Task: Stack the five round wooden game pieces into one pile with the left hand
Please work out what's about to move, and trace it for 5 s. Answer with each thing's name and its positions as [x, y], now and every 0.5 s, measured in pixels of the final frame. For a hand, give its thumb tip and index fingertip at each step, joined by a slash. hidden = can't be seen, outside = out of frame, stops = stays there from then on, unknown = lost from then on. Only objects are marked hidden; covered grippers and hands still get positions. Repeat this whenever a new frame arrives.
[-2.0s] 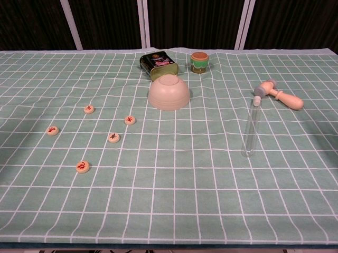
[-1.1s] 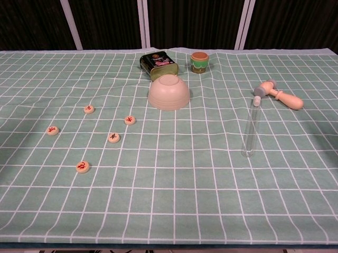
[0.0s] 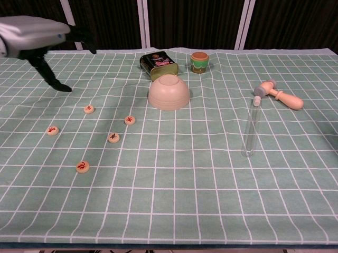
round wooden piece with red character: [129, 120] [129, 120] [129, 120] [129, 120] [130, 120] [129, 119] [119, 120] [115, 127] [112, 132] stops
left robot hand: [70, 90]/[95, 53] [116, 110]/[132, 89] [121, 121]/[131, 105] [124, 124]/[133, 111] [126, 124]/[132, 115] [125, 124]/[132, 115] [115, 124]/[122, 115] [111, 131]/[119, 122] [108, 137]/[116, 127] [108, 139]/[117, 130] [109, 139]/[119, 130]

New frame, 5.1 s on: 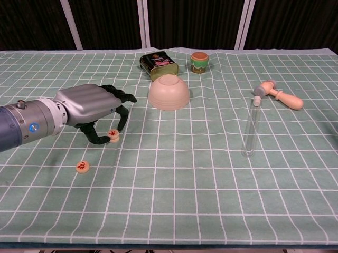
round wooden piece with red character: [82, 167] [82, 167] [82, 167] [82, 167] [82, 167] [82, 167] [83, 167] [83, 167] [88, 149] [113, 120] [116, 125]
left robot hand: [109, 139]/[119, 130] [107, 137]/[118, 127] [93, 142]/[107, 127] [75, 159]/[91, 142] [68, 170]/[84, 155] [73, 171]/[87, 160] [75, 172]/[88, 161] [77, 171]/[89, 161] [82, 153]/[93, 143] [108, 125]/[117, 114] [111, 130]/[120, 120]

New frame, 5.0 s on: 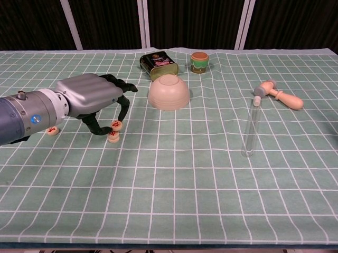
left robot hand: [111, 130]/[120, 120] [108, 132]/[116, 123] [106, 134]/[116, 125] [107, 134]/[117, 125] [103, 129]/[114, 119] [77, 116]/[88, 102] [55, 118]/[67, 103] [43, 129]/[56, 114] [44, 135]/[55, 121] [48, 137]/[57, 126] [48, 137]/[57, 127]

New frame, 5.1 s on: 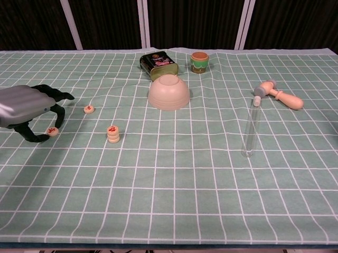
round wooden piece with red character: [52, 132] [58, 124] [78, 115] [97, 114] [106, 123] [110, 126] [111, 126] stops
left robot hand: [49, 137]/[57, 127] [54, 130]/[63, 119] [73, 120]/[82, 110] [93, 120]/[102, 109] [101, 128]/[110, 118] [105, 131]/[114, 121] [107, 132]/[116, 122] [108, 132]/[118, 122] [104, 121]/[116, 109] [74, 93]/[86, 76] [75, 103]/[84, 88]

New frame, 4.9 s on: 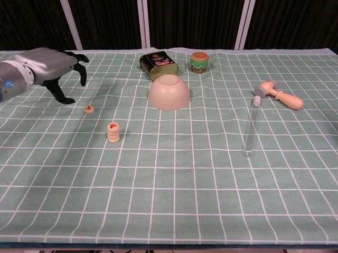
round wooden piece with red character: [89, 110] [89, 110] [89, 110] [88, 110] [88, 108] [98, 101] [104, 109] [110, 120] [111, 121] stops
left robot hand: [74, 101]/[83, 85] [81, 111]/[89, 97] [86, 114]/[94, 103] [87, 116]/[92, 106] [87, 113]/[92, 104] [96, 107]/[103, 97] [102, 115]/[110, 105] [107, 126]/[116, 116] [108, 126]/[117, 117] [109, 127]/[119, 116] [99, 112]/[113, 95]

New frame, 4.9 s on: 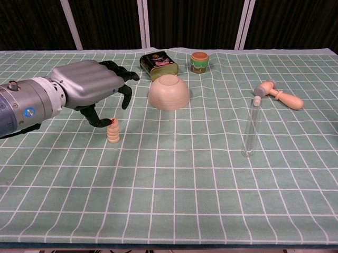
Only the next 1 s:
left robot hand: [111, 122]/[124, 108] [51, 73]/[69, 41] outside

